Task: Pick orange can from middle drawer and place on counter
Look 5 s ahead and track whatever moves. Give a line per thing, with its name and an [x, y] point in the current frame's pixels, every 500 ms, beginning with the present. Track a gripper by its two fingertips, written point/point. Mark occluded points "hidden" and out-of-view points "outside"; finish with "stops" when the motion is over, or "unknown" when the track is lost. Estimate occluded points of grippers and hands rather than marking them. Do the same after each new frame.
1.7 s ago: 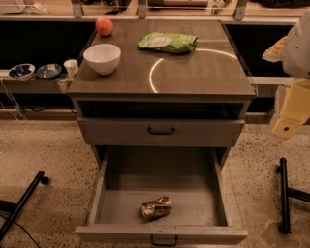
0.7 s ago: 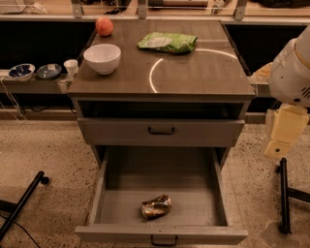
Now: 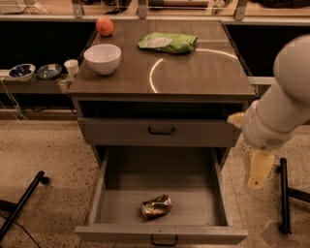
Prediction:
robot gripper: [228, 120]/[253, 188] [225, 126]/[249, 194] [210, 141]/[232, 205] [191, 158]/[212, 217] [184, 164]/[205, 221] [178, 165]/[197, 217] [170, 171]/[184, 218] [162, 176]/[171, 222] [156, 184]/[163, 221] [151, 193]/[156, 219] [149, 197]/[154, 218]

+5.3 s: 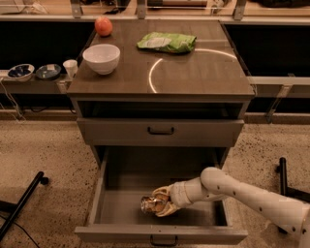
orange can: [155, 204] [164, 195] [176, 176] [190, 157] [202, 144] [201, 131] [200, 108] [195, 82] [191, 69] [188, 66] [186, 66]
robot gripper: [152, 193]/[156, 215] [161, 185]/[167, 207] [173, 166]/[179, 189] [187, 145]/[192, 169] [200, 133]/[204, 156] [198, 119]/[203, 144] [197, 94]/[202, 123] [194, 70]/[197, 95] [192, 59]/[189, 81] [191, 56]/[184, 76] [190, 57]/[181, 76]

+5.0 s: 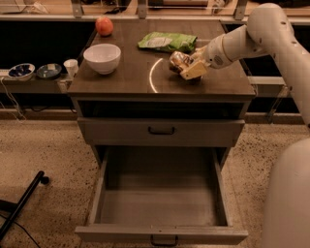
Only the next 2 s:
robot gripper: [190, 57]/[181, 76] [190, 56]/[182, 75] [191, 55]/[181, 78] [199, 47]/[183, 85] [203, 46]/[187, 86]

